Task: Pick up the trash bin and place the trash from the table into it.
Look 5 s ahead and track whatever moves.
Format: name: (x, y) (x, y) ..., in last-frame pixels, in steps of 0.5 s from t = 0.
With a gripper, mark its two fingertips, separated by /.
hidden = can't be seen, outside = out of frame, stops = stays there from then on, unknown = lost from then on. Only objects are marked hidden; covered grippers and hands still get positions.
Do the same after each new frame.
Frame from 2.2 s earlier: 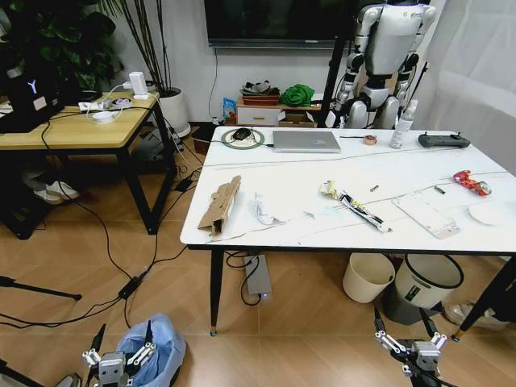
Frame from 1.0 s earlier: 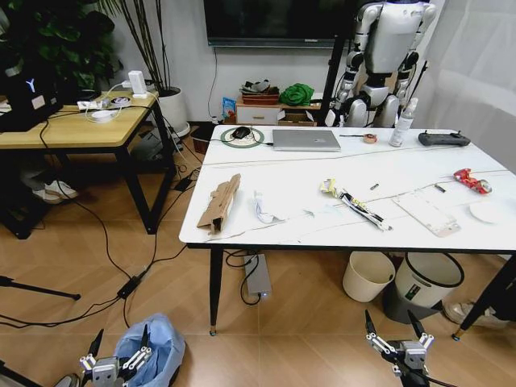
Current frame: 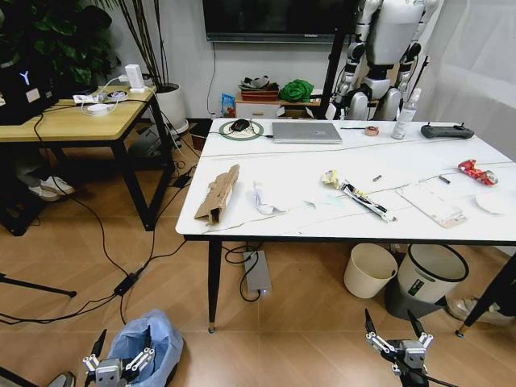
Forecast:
trash bin with blue liner: (145, 352) (143, 351) (141, 350) (139, 349) (137, 347) (134, 346) (132, 344) (130, 342) (128, 341) stops
torn brown cardboard: (218, 195) (217, 189) (216, 185) (215, 178) (214, 171) (213, 166) (212, 159) (211, 152) (210, 144) (209, 137) (209, 136)
crumpled white paper: (268, 199) (268, 193) (268, 188) (269, 182) (269, 175) (269, 169) (270, 162) (270, 155) (271, 148) (272, 140) (272, 139)
light blue face mask: (324, 202) (326, 196) (327, 191) (330, 185) (332, 179) (333, 172) (335, 165) (337, 158) (340, 151) (342, 144) (342, 143)
robot's left gripper: (108, 333)/(148, 328) (109, 333)/(148, 329) (110, 333)/(149, 329) (110, 334)/(149, 330) (111, 335)/(150, 331) (111, 335)/(151, 332) (112, 336)/(152, 332) (113, 336)/(152, 333) (113, 337)/(152, 334) (113, 339)/(152, 336) (48, 366)/(90, 352)

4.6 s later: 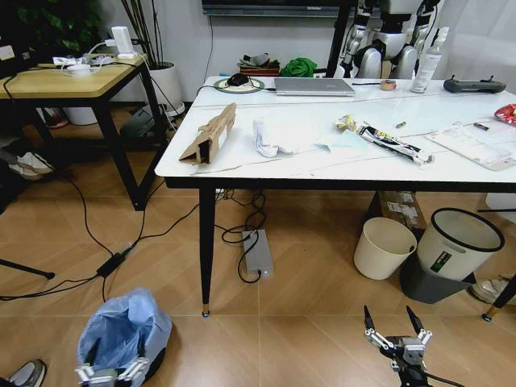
trash bin with blue liner: (125, 339) (125, 339) (125, 339) (127, 341) (129, 343) (154, 343) (186, 341) (214, 343) (240, 345) (232, 343) (223, 341)
torn brown cardboard: (209, 135) (209, 136) (209, 136) (209, 136) (210, 136) (210, 137) (210, 137) (210, 139) (210, 143) (211, 151) (212, 159)
crumpled white paper: (272, 139) (272, 139) (272, 139) (272, 139) (272, 139) (272, 140) (272, 140) (271, 142) (271, 146) (271, 154) (270, 161)
light blue face mask: (343, 143) (342, 143) (342, 143) (342, 143) (343, 143) (343, 144) (343, 144) (342, 146) (340, 150) (338, 158) (335, 165)
robot's left gripper: (109, 340)/(149, 336) (42, 368)/(84, 352) (63, 359)/(98, 343) (75, 357)/(100, 346) (86, 353)/(94, 350) (112, 351)/(112, 351) (149, 336)/(150, 336) (170, 324)/(171, 324) (193, 336)/(193, 336) (168, 332)/(168, 332) (172, 333)/(172, 333)

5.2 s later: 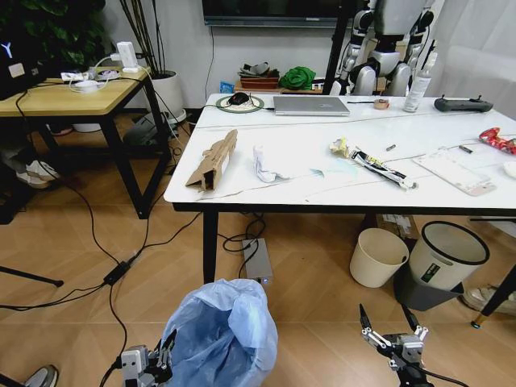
trash bin with blue liner: (219, 340) (220, 341) (221, 340) (222, 341) (223, 341) (225, 343) (226, 345) (228, 347) (229, 348) (226, 344) (197, 342)
torn brown cardboard: (213, 162) (214, 168) (214, 174) (215, 180) (216, 187) (217, 192) (218, 198) (218, 203) (219, 208) (220, 212) (220, 212)
crumpled white paper: (270, 164) (269, 171) (269, 178) (269, 184) (269, 191) (268, 196) (268, 202) (268, 207) (268, 211) (268, 215) (268, 216)
light blue face mask: (334, 168) (332, 174) (331, 181) (329, 187) (327, 193) (325, 199) (323, 204) (321, 209) (320, 214) (320, 217) (320, 218)
robot's left gripper: (173, 333)/(174, 333) (174, 334)/(175, 334) (175, 333)/(176, 333) (177, 333)/(178, 333) (178, 334)/(178, 334) (180, 333)/(180, 333) (181, 339)/(181, 339) (182, 342)/(182, 342) (184, 343)/(184, 343) (183, 339)/(183, 339) (154, 340)/(155, 340)
robot's right gripper: (400, 306)/(364, 309) (403, 304)/(367, 306) (403, 305)/(366, 308) (402, 306)/(365, 308) (402, 305)/(365, 308) (401, 304)/(365, 307) (404, 300)/(368, 302) (402, 300)/(365, 303) (402, 298)/(364, 300) (405, 295)/(367, 296) (384, 246)/(349, 244)

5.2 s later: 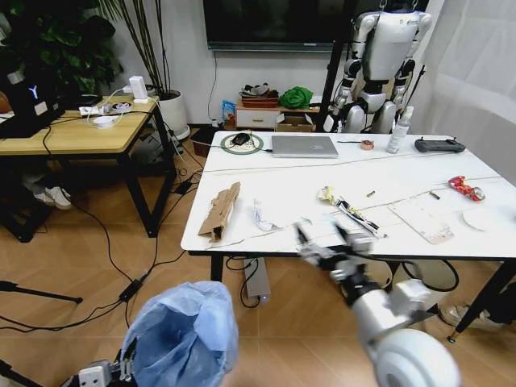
trash bin with blue liner: (180, 343) (158, 337) (152, 336) (157, 334) (161, 334) (169, 333) (176, 331) (181, 329) (183, 328) (185, 329) (187, 331)
torn brown cardboard: (220, 212) (220, 212) (220, 211) (216, 211) (212, 212) (200, 207) (180, 244) (167, 285) (161, 311) (176, 328) (196, 342)
robot's left gripper: (135, 341)/(135, 341) (107, 342)/(107, 342) (99, 344)/(100, 344) (109, 339)/(110, 338) (111, 338)/(112, 338) (121, 334)/(122, 334) (128, 331)/(128, 330) (131, 322)/(132, 322) (133, 320)/(133, 320) (136, 323)/(136, 323) (139, 328)/(139, 328)
robot's right gripper: (336, 225)/(304, 226) (275, 212)/(244, 218) (240, 222)/(211, 226) (228, 220)/(207, 221) (225, 223)/(219, 224) (227, 215)/(226, 215) (213, 266)/(213, 267) (197, 315)/(196, 315) (194, 317)/(188, 322) (231, 250)/(208, 261) (289, 216)/(260, 222)

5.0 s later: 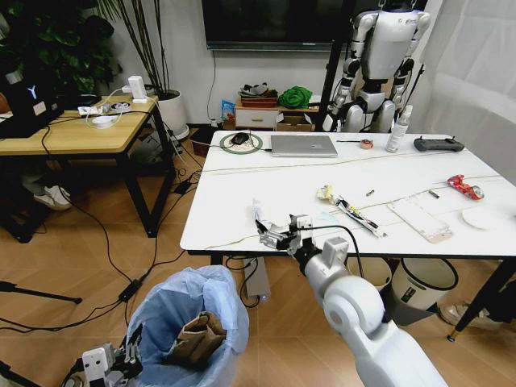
trash bin with blue liner: (187, 331) (185, 328) (185, 328) (186, 328) (187, 327) (188, 325) (189, 325) (190, 325) (191, 326) (195, 328) (202, 330)
torn brown cardboard: (196, 342) (193, 339) (193, 339) (194, 339) (195, 337) (196, 334) (197, 334) (198, 334) (200, 333) (205, 332) (210, 332)
crumpled white paper: (268, 215) (268, 215) (264, 215) (255, 212) (226, 236) (177, 305) (167, 318) (166, 317) (168, 323) (183, 350) (189, 353)
robot's left gripper: (139, 328)/(139, 328) (137, 326)/(137, 326) (137, 326)/(137, 325) (137, 325)/(137, 325) (138, 324)/(138, 324) (139, 321)/(139, 321) (141, 323)/(141, 323) (142, 322)/(142, 322) (143, 322)/(143, 321) (145, 325)/(145, 325) (151, 333)/(151, 333)
robot's right gripper: (289, 216)/(260, 222) (270, 211)/(244, 216) (265, 209)/(252, 212) (258, 213)/(258, 213) (218, 218)/(217, 218) (171, 309)/(171, 309) (168, 330)/(168, 330) (168, 302)/(167, 303) (177, 295)/(166, 304) (231, 238)/(206, 251) (322, 210)/(293, 214)

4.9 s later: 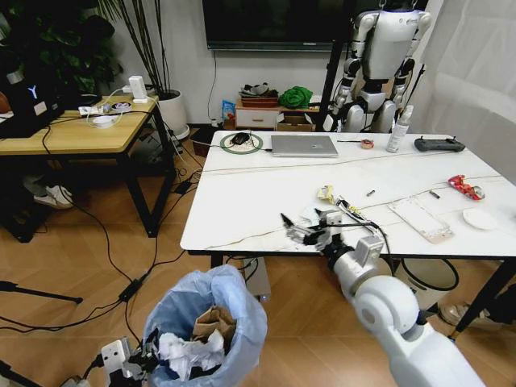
trash bin with blue liner: (205, 331) (191, 329) (189, 329) (187, 328) (187, 328) (187, 327) (187, 325) stops
torn brown cardboard: (213, 333) (200, 327) (199, 326) (198, 325) (198, 324) (198, 324) (198, 322) stops
crumpled white paper: (190, 352) (184, 355) (182, 354) (180, 354) (180, 353) (180, 353) (181, 351) stops
light blue face mask: (320, 218) (320, 218) (320, 218) (320, 218) (293, 226) (259, 236) (220, 275) (194, 318) (214, 305) stops
robot's left gripper: (155, 332)/(156, 332) (145, 332)/(146, 332) (143, 332)/(144, 332) (140, 333)/(140, 332) (140, 332)/(140, 332) (141, 331)/(141, 331) (139, 329)/(140, 329) (140, 328)/(141, 327) stops
robot's right gripper: (313, 211)/(284, 216) (329, 212)/(302, 217) (340, 213)/(313, 218) (345, 215)/(326, 220) (335, 220)/(331, 221) (312, 209)/(312, 209) (225, 260)/(224, 260) (216, 295)/(211, 300) (243, 291)/(222, 309) (247, 278)/(219, 302) (252, 270)/(223, 293)

